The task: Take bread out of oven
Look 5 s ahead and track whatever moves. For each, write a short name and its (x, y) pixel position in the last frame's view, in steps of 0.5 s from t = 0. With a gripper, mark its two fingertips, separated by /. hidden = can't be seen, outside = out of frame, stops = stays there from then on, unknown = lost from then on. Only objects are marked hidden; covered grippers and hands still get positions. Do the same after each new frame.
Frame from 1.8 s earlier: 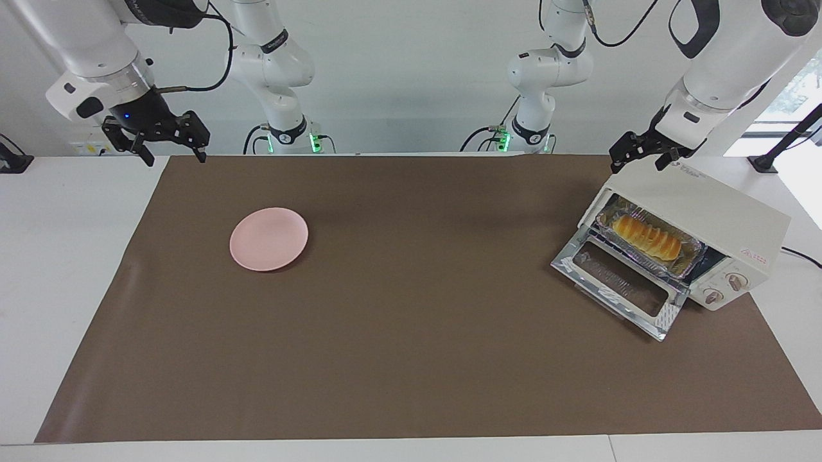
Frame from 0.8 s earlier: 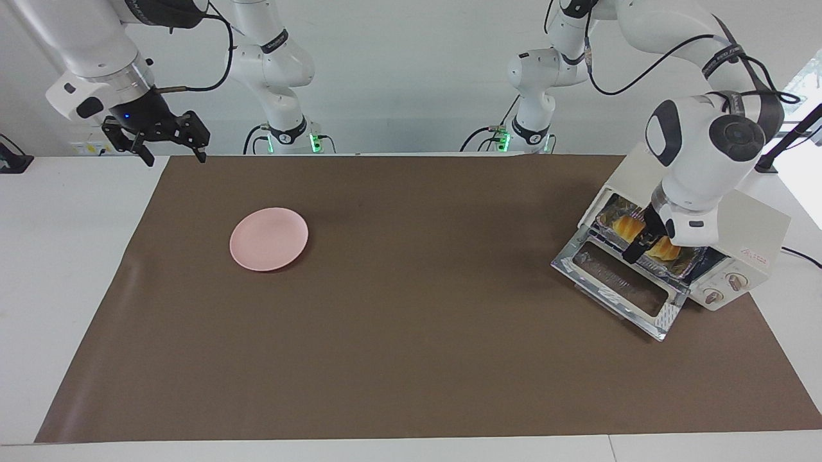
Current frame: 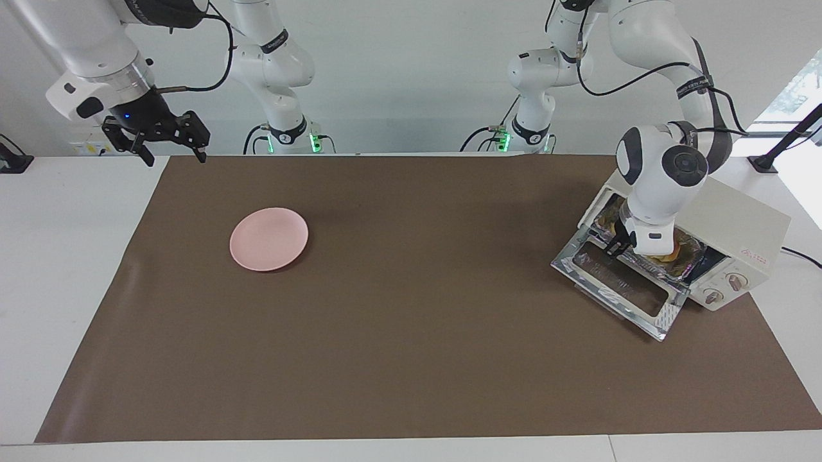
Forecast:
ridged yellow bread: (646, 237) (645, 247) (629, 262) (516, 272) (449, 276) stops
foil tray: (647, 239) (644, 247) (627, 260) (518, 268) (450, 270) (443, 271) stops
robot's left gripper: (608, 263)/(624, 247) (619, 254)/(619, 254) (541, 266)/(542, 266) (435, 257)/(436, 257) (417, 265)/(419, 265) (432, 263)/(464, 258) (596, 201)/(630, 185) (620, 164)/(658, 152) (616, 152)/(655, 143) (612, 156)/(652, 151) (610, 157)/(650, 152)
robot's right gripper: (153, 162)/(201, 159) (153, 162)/(201, 159) (153, 162)/(201, 159) (153, 162)/(201, 159) (153, 162)/(201, 159) (157, 159)/(205, 156) (159, 143)/(208, 140) (251, 178)/(296, 177) (337, 239)/(377, 242) (379, 264)/(417, 269) (390, 279)/(426, 283)

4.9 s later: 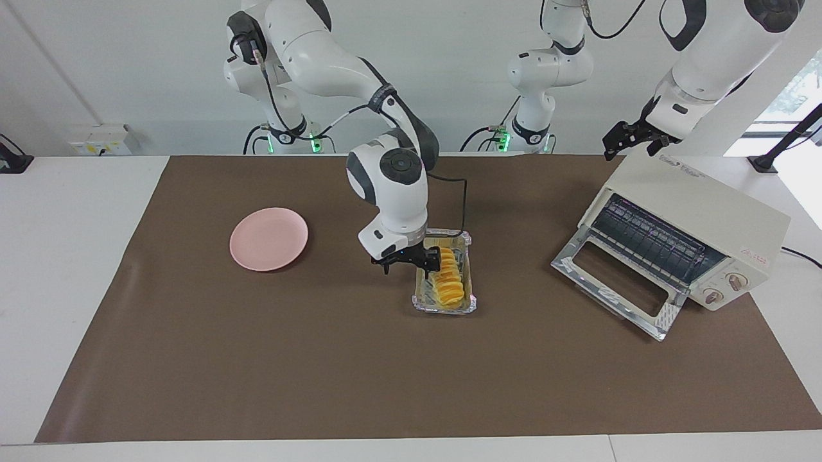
ridged yellow bread: (446, 277) (446, 277) (446, 277) (431, 278) (368, 297) (309, 319) (288, 330) (267, 341) stops
foil tray: (443, 271) (443, 271) (443, 271) (430, 273) (365, 293) (303, 314) (279, 326) (256, 337) stops
robot's right gripper: (390, 278)/(426, 282) (395, 277)/(429, 280) (410, 277)/(418, 278) (404, 275)/(405, 275) (320, 298)/(321, 298) (243, 330)/(244, 330) (232, 343)/(233, 343) (220, 325)/(247, 322) (232, 326)/(274, 320) (238, 333)/(278, 328) (248, 336)/(273, 333)

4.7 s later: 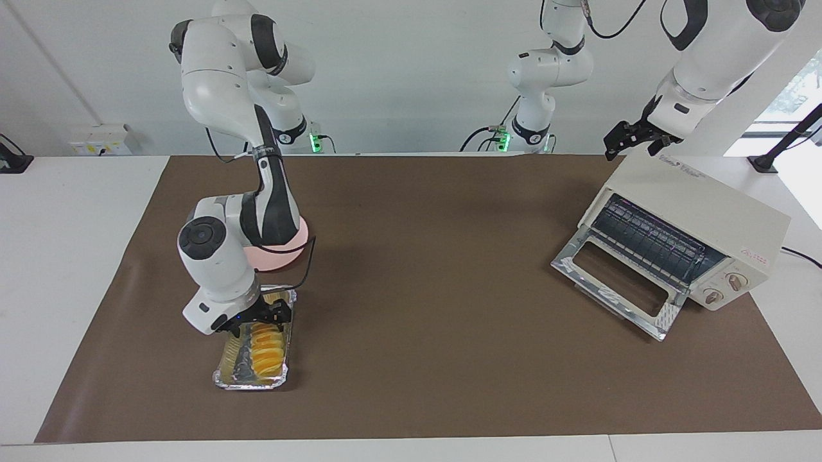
ridged yellow bread: (267, 341) (264, 345) (261, 339) (257, 306) (261, 258) (267, 241) (271, 239) stops
robot's right gripper: (240, 335)/(279, 330) (253, 337)/(265, 335) (255, 330)/(259, 329) (249, 297)/(253, 296) (257, 243)/(261, 243) (271, 225)/(274, 225) (274, 231)/(280, 231) (254, 221)/(287, 218) (222, 197)/(264, 195) (176, 149)/(223, 143) (151, 140)/(201, 134)

